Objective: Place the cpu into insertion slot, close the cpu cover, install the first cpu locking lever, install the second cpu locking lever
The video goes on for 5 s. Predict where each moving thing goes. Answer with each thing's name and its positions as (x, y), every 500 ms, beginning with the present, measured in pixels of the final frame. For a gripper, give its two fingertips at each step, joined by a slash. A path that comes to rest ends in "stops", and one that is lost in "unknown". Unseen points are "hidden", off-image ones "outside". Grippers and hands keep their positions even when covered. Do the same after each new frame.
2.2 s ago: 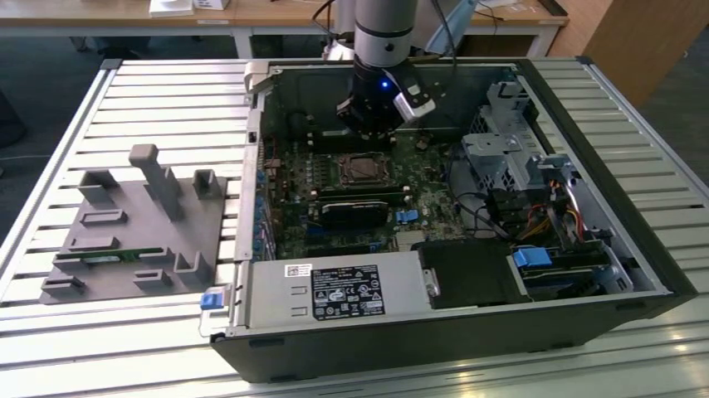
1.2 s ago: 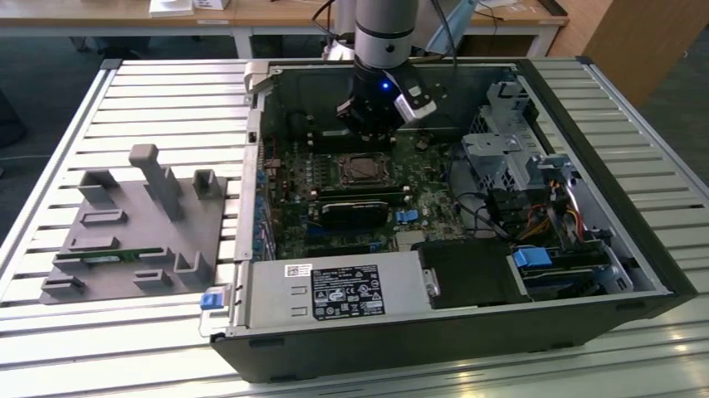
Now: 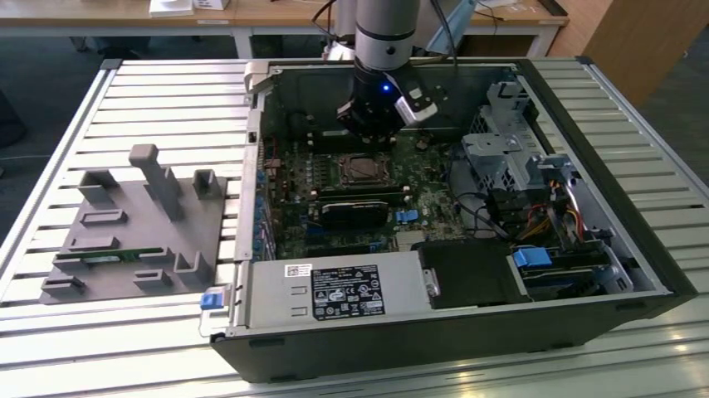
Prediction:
gripper: (371, 156)/(371, 156) (372, 157)/(371, 157) (372, 159)/(372, 159) (373, 162)/(372, 162) (373, 160)/(373, 160) (374, 153)/(373, 153) (375, 155)/(374, 155) (376, 162)/(376, 162) (376, 165)/(376, 165) (377, 167)/(376, 167) (378, 171)/(377, 171)

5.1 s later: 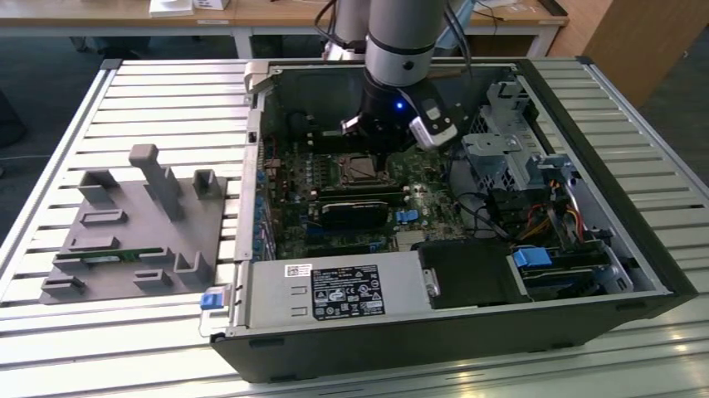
gripper: (378, 172)/(378, 172) (378, 174)/(378, 174) (378, 177)/(378, 178) (374, 180)/(373, 180) (366, 181)/(365, 181) (365, 183)/(365, 183) (365, 185)/(364, 185) (361, 184)/(361, 184) (357, 184)/(356, 184) stops

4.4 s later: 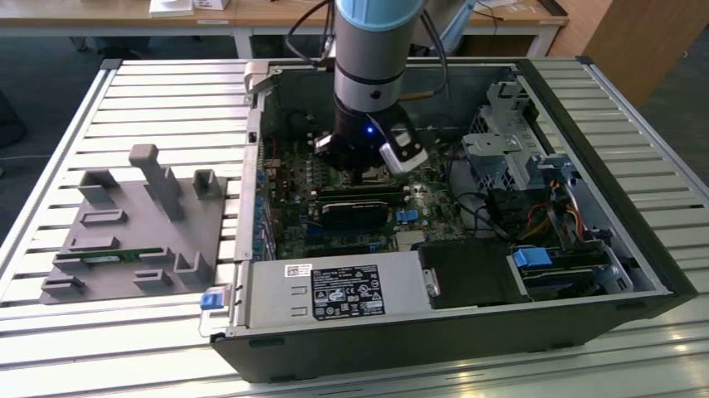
gripper: (355, 185)/(355, 185) (355, 187)/(355, 187) (355, 189)/(354, 189) (354, 191)/(353, 191) (349, 191)/(349, 191) (345, 191)/(345, 191) stops

